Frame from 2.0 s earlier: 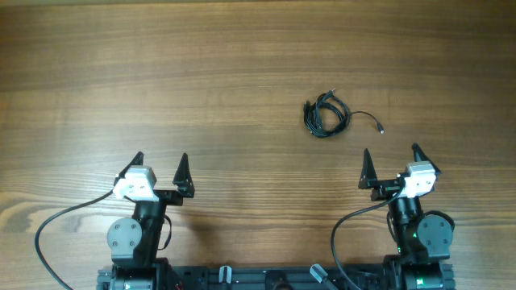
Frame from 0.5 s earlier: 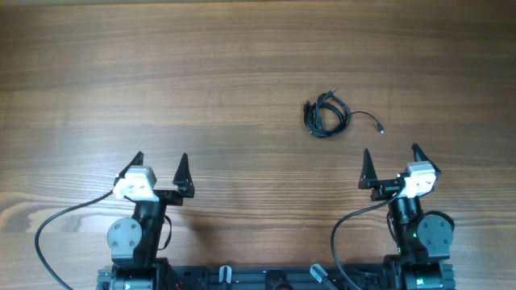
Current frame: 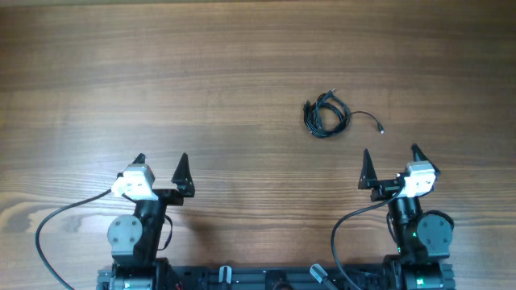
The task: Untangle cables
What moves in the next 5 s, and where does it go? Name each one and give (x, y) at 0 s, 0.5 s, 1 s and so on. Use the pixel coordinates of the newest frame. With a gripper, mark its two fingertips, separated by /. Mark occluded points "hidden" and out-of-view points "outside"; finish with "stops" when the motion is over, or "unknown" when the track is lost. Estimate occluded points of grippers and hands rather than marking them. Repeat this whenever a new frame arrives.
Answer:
thick black cable: (327, 115) (327, 115) (327, 115) (327, 115) (310, 127) (281, 146) (278, 152) (278, 157) (274, 149) (272, 139) (272, 134)
thin black cable: (334, 118) (334, 118) (334, 118) (334, 118) (314, 129) (283, 145) (277, 152) (272, 160) (271, 154) (273, 149) (273, 146)
robot's left gripper: (143, 154)/(183, 154) (146, 143)/(185, 136) (160, 148)/(195, 134) (182, 117)/(219, 106) (225, 135)/(262, 134) (230, 138)/(260, 137) (256, 147)/(263, 147) (211, 123)/(212, 123) (252, 143)/(268, 142) (257, 149)/(274, 150) (258, 140)/(278, 139)
robot's right gripper: (367, 150)/(412, 145) (367, 137)/(411, 135) (353, 129)/(394, 125) (341, 116)/(371, 123) (330, 131)/(332, 132) (293, 144)/(294, 144) (292, 143)/(292, 143) (324, 156)/(325, 156) (275, 122)/(275, 122) (276, 109)/(276, 109) (277, 117)/(277, 117)

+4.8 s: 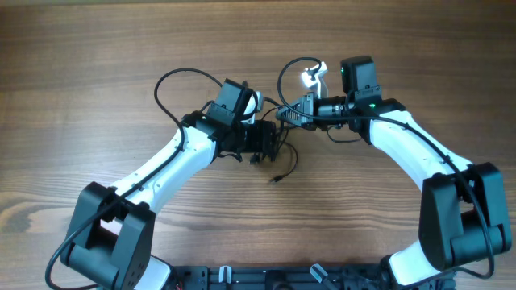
thick black cable: (272, 134) (272, 134) (272, 132) (273, 130) (280, 131) (289, 134) (291, 135) (292, 135) (293, 135) (289, 135) (286, 135)
thin black cable: (273, 147) (272, 145) (272, 142) (265, 138) (262, 138) (286, 143) (288, 146) (290, 147) (291, 148) (284, 149) (280, 149)
robot's left gripper: (259, 141)/(276, 141) (254, 129)/(275, 126) (263, 136)/(281, 133) (238, 138)/(238, 138) (218, 116)/(218, 116) (259, 119)/(259, 119) (242, 123)/(259, 121) (267, 127)/(283, 130) (267, 129)/(277, 132) (255, 125)/(262, 127) (245, 129)/(245, 129)
robot's right gripper: (278, 116)/(278, 116) (279, 122)/(279, 122) (274, 111)/(274, 111) (303, 136)/(303, 136) (309, 112)/(318, 116) (270, 128)/(272, 127) (273, 130)/(273, 130) (273, 130)/(273, 130) (273, 130)/(273, 130) (276, 133)/(277, 133) (272, 128)/(289, 128)

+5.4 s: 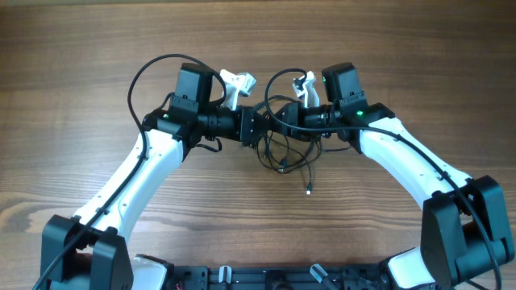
thick black cable: (289, 133) (289, 131) (289, 131) (282, 124) (280, 123) (280, 124) (279, 127) (276, 129) (273, 130) (270, 131) (279, 112)
thin black cable: (286, 149) (286, 148) (286, 148) (264, 135) (265, 137) (274, 142) (259, 143) (249, 144) (246, 144) (244, 144) (258, 128)
robot's left gripper: (271, 125)/(271, 125) (278, 122)/(278, 122) (279, 119)/(279, 119) (210, 130)/(211, 130) (235, 116)/(235, 116) (267, 117)/(267, 117) (190, 130)/(216, 122) (217, 120)/(226, 118) (213, 123)/(222, 121) stops
robot's right gripper: (266, 125)/(274, 128) (268, 122)/(271, 124) (270, 121)/(270, 122) (274, 95)/(274, 96) (314, 112)/(325, 116) (263, 119)/(273, 121) (277, 128)/(292, 131) (269, 124)/(282, 127) (239, 132)/(248, 132) (240, 134)/(240, 134) (287, 93)/(287, 93)

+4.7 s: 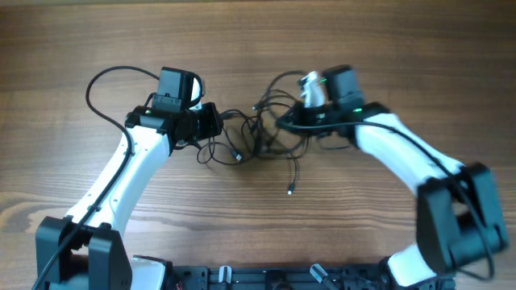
thick black cable: (275, 127) (282, 102) (285, 112) (289, 110) (259, 115) (263, 124) (258, 133) (257, 138) (268, 123) (315, 77) (316, 73)
thin black cable: (246, 143) (265, 118) (260, 135) (261, 137) (240, 126) (246, 133) (238, 143) (234, 150) (246, 140) (266, 109) (272, 100)
robot's left gripper: (213, 125)/(222, 123) (220, 118)/(249, 110) (249, 115)/(261, 115) (275, 130)/(275, 130) (233, 93)/(234, 93) (242, 86)/(243, 87) (216, 111)/(228, 108) (243, 136)/(260, 134) (240, 141)/(256, 140) (244, 145)/(244, 145) (207, 116)/(225, 108)
robot's right gripper: (277, 124)/(277, 124) (273, 84)/(273, 84) (276, 82)/(277, 82) (278, 61)/(278, 61) (350, 60)/(364, 70) (273, 115)/(287, 104) (262, 128)/(278, 126) (263, 143)/(272, 146) (268, 118)/(269, 118) (343, 15)/(343, 15) (344, 41)/(344, 41)

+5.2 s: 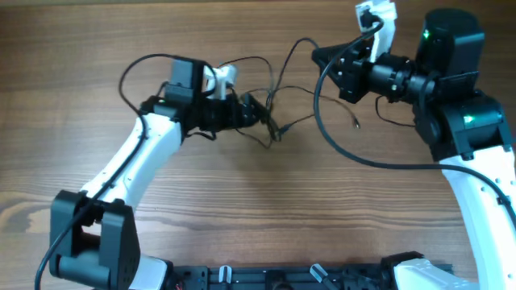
thick black cable: (298, 87) (296, 92) (293, 100) (312, 111) (394, 124) (447, 125) (455, 110) (464, 95) (436, 115) (408, 135) (409, 129)
thin black cable: (271, 105) (266, 111) (261, 121) (251, 127) (217, 123) (200, 121) (208, 121) (215, 121) stops
robot's left gripper: (245, 118)/(268, 114) (259, 103)/(262, 102) (234, 104)/(237, 103) (253, 97)/(264, 95) (155, 113)/(155, 113) (154, 107)/(154, 107) (231, 130)/(232, 130) stops
robot's right gripper: (314, 55)/(314, 55) (314, 59)/(314, 58) (343, 61)/(344, 61) (313, 76)/(313, 76) (473, 64)/(473, 64) (466, 42)/(467, 42) outside (514, 95)/outside (471, 84)/(495, 118) (401, 100)/(428, 114) (432, 122)/(441, 140)

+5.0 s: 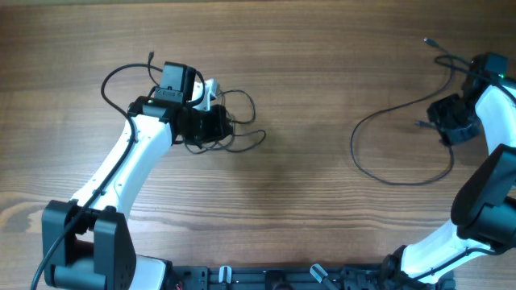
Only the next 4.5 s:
thick black cable: (409, 129) (409, 129) (409, 129) (409, 129) (409, 129) (415, 124) (419, 121) (419, 121) (431, 122) (443, 115)
robot's right gripper: (432, 122)/(441, 140) (436, 117)/(434, 137) (435, 119)/(433, 134) (432, 131)/(432, 139) (435, 123)/(435, 133) (433, 127)/(433, 127) (455, 51)/(462, 53) (370, 131)/(374, 133) (387, 159)/(388, 159) (356, 132)/(366, 136)

